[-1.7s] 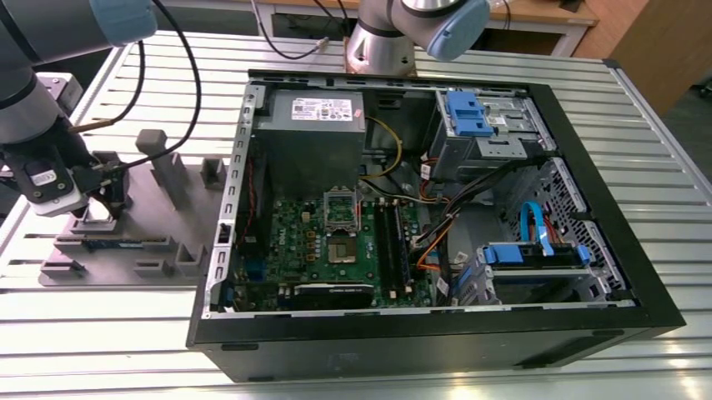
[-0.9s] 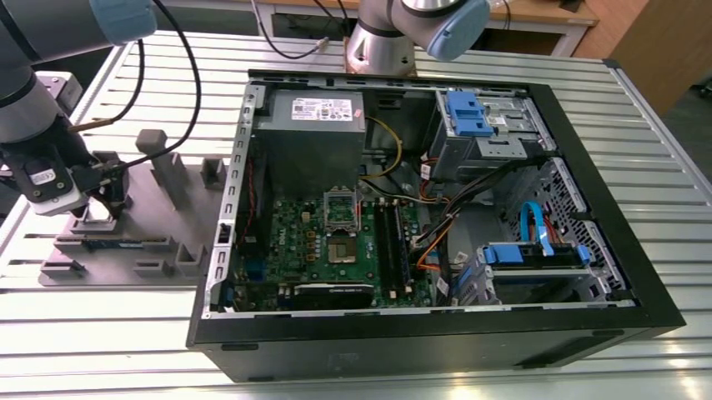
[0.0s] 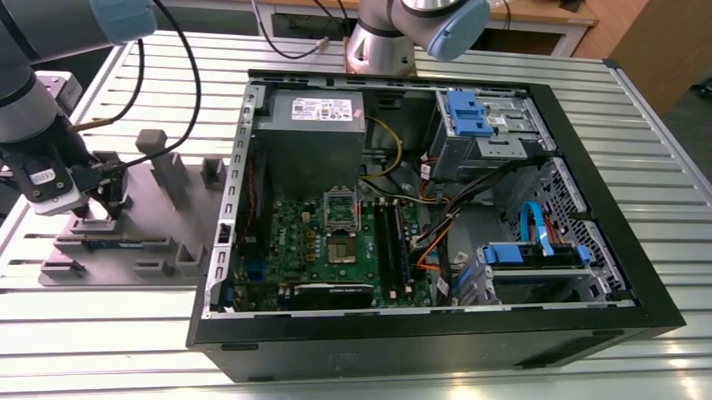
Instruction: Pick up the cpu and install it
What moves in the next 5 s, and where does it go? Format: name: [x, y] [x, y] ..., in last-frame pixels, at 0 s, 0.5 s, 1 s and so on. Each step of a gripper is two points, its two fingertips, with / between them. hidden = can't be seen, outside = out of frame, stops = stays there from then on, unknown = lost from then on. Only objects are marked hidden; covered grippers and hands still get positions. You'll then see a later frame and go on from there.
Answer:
square silver CPU: [97, 212] [97, 212] [96, 212] [95, 209] [91, 205] [88, 202] [87, 201] [87, 201] [87, 200] [79, 192] [71, 182]
gripper: [120, 222]/[92, 223] [120, 222]/[92, 223] [120, 222]/[92, 223] [118, 220]/[90, 221] [116, 217]/[87, 217] [112, 213]/[83, 214] [112, 212]/[83, 213] [112, 212]/[83, 213] [111, 212]/[82, 213] [106, 205]/[76, 206] [98, 196]/[66, 196]

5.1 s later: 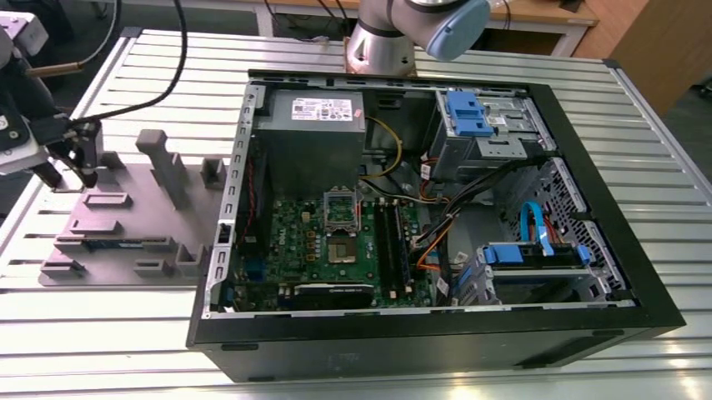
square silver CPU: [69, 180] [59, 169] [49, 158] [40, 147] [32, 137] [25, 128] [18, 120] [14, 114] [14, 114] [20, 115] [30, 115]
gripper: [96, 193]/[64, 194] [87, 183]/[54, 183] [77, 171]/[43, 172] [68, 160]/[33, 160] [61, 151]/[24, 151] [54, 142]/[16, 142] [48, 134]/[9, 134] [44, 129]/[5, 129] [44, 129]/[5, 129] [49, 129]/[10, 129] [59, 130]/[19, 130]

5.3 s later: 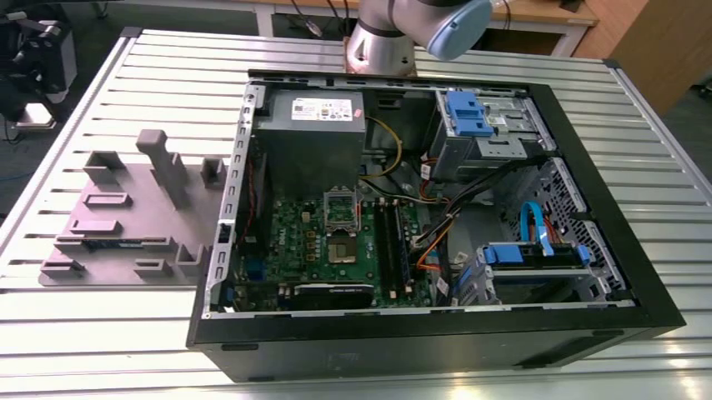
square silver CPU: [36, 116] [48, 116] [56, 117] [56, 117] [58, 117] [62, 117] [69, 117] [77, 117] [85, 117] [92, 117] [99, 118]
gripper: [66, 130]/[27, 130] [80, 130]/[40, 130] [84, 131]/[45, 130] [85, 130]/[45, 130] [85, 130]/[46, 130] [89, 130]/[50, 130] [96, 131]/[57, 131] [104, 131]/[65, 131] [113, 131]/[74, 131] [120, 131]/[82, 131] [127, 131]/[89, 131]

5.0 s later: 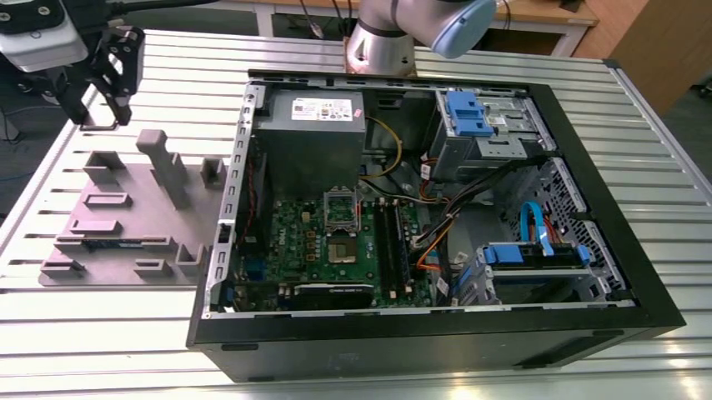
square silver CPU: [99, 118] [106, 118] [112, 118] [116, 118] [121, 118] [126, 118] [131, 118] [136, 119] [141, 119] [146, 119] [151, 119]
gripper: [127, 131]/[89, 131] [132, 131]/[94, 131] [139, 131]/[101, 131] [144, 131]/[106, 131] [148, 131]/[110, 131] [153, 131]/[115, 131] [158, 131]/[120, 131] [162, 131]/[124, 131] [166, 131]/[128, 131] [171, 131]/[133, 131] [176, 131]/[139, 131]

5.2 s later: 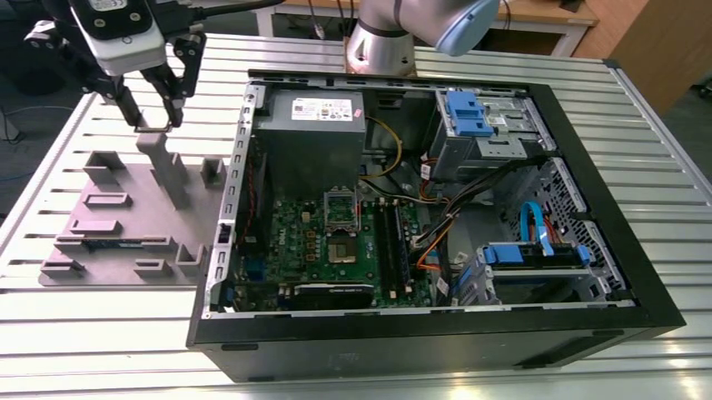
square silver CPU: [154, 119] [158, 119] [163, 120] [168, 120] [171, 120] [174, 120] [176, 120] [178, 120] [184, 120] [190, 120] [197, 121]
gripper: [178, 131]/[141, 131] [183, 131]/[145, 131] [187, 131]/[150, 131] [192, 131]/[155, 131] [197, 131]/[160, 131] [201, 131]/[164, 131] [201, 131]/[164, 131] [201, 131]/[164, 131] [204, 131]/[167, 131] [211, 131]/[174, 131] [219, 131]/[182, 131]

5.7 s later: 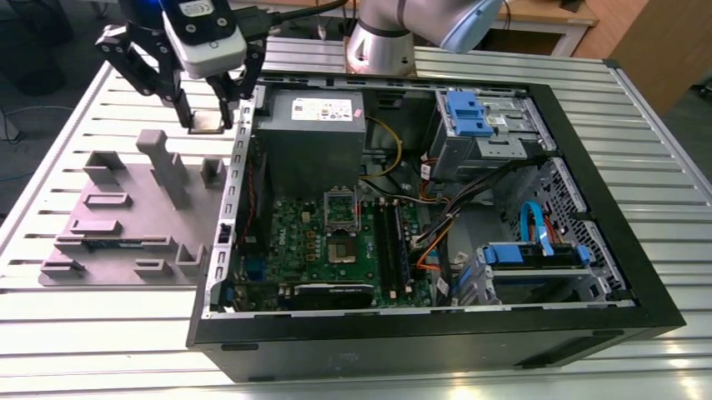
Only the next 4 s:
square silver CPU: [207, 121] [215, 121] [223, 122] [231, 122] [238, 122] [245, 123] [252, 123] [260, 123] [266, 123]
gripper: [229, 132]/[193, 132] [237, 132]/[201, 132] [245, 132]/[209, 132] [253, 132]/[217, 132] [260, 132]/[225, 132] [266, 132]/[231, 132] [272, 132]/[237, 132] [281, 132]/[246, 132] [290, 132]/[254, 132]

